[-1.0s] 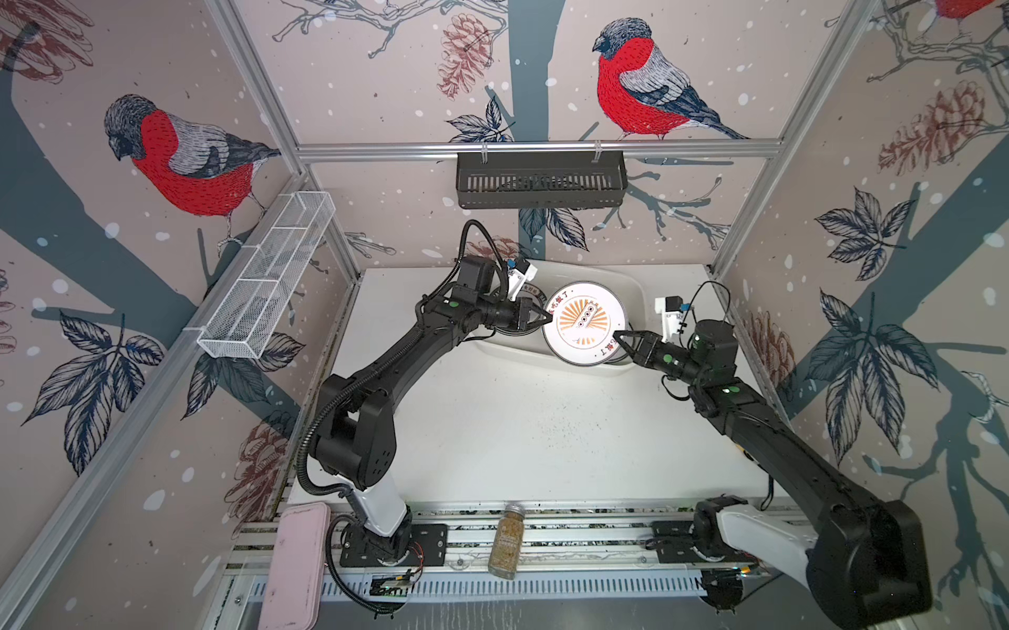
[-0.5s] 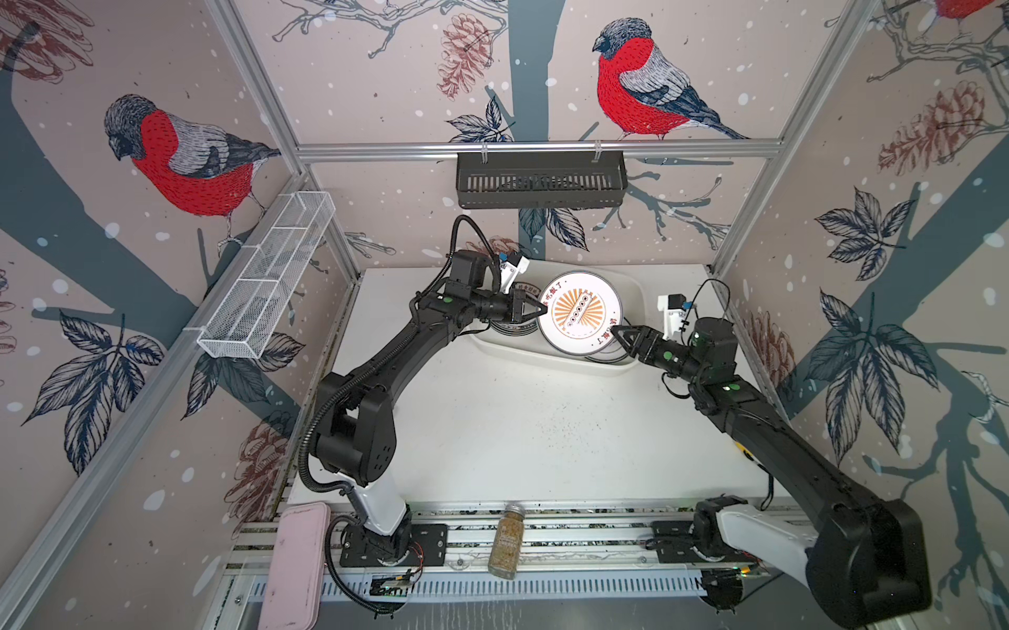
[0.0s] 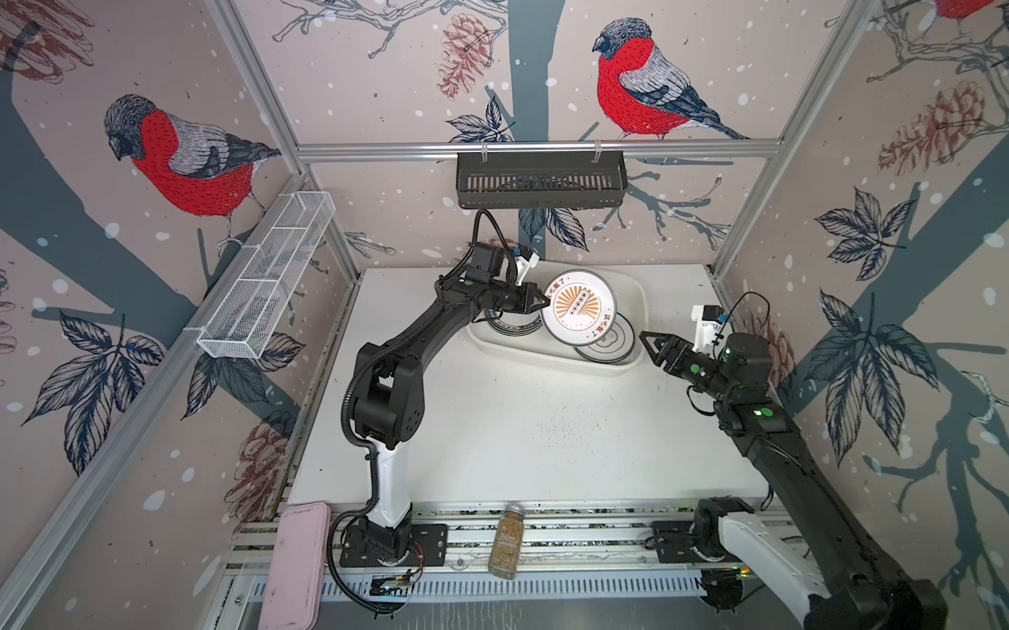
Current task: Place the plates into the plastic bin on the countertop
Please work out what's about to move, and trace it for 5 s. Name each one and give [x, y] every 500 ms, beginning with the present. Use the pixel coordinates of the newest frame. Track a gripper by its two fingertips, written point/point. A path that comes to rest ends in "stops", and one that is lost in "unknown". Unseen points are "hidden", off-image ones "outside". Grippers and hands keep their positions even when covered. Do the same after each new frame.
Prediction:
white plate with orange sunburst: [579, 307] [590, 301] [594, 317] [594, 320] [595, 321] [595, 323] [596, 325] [597, 327] stops
robot's left gripper: [548, 302]/[549, 302] [563, 296]/[565, 296] [569, 310]/[570, 310] [569, 313]/[571, 313] [570, 316]/[572, 316] [572, 316]/[574, 316] [572, 318]/[575, 317] [571, 320]/[577, 319] [568, 322]/[579, 321] stops
robot's right gripper: [641, 335]/[653, 340] [644, 347]/[656, 353] [642, 351]/[654, 358] stops

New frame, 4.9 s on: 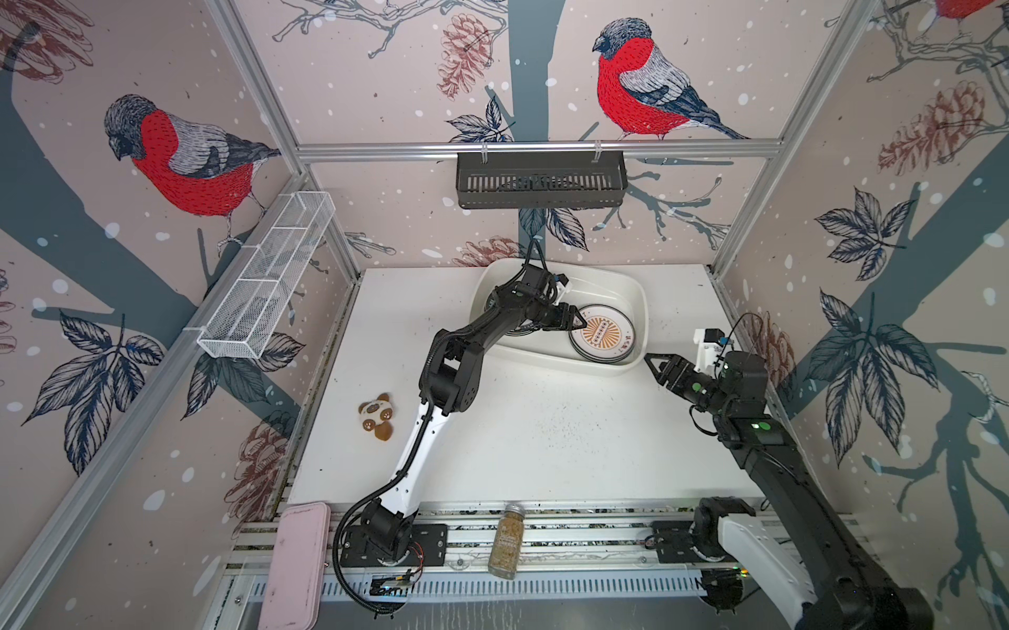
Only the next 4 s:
robot's left gripper: [570, 325]/[587, 325] [566, 315]/[585, 317] [549, 281]/[575, 292] [458, 297]/[493, 305] [405, 337]/[442, 337] [385, 353]/[425, 350] [385, 367]/[425, 364] [391, 348]/[430, 348] [394, 352]/[432, 352]
robot's right gripper: [646, 356]/[658, 364] [648, 355]/[661, 363] [658, 337]/[681, 351] [683, 328]/[711, 347] [692, 335]/[728, 351] [694, 360]/[731, 376] [686, 359]/[724, 371] [676, 340]/[715, 350] [673, 346]/[712, 355]

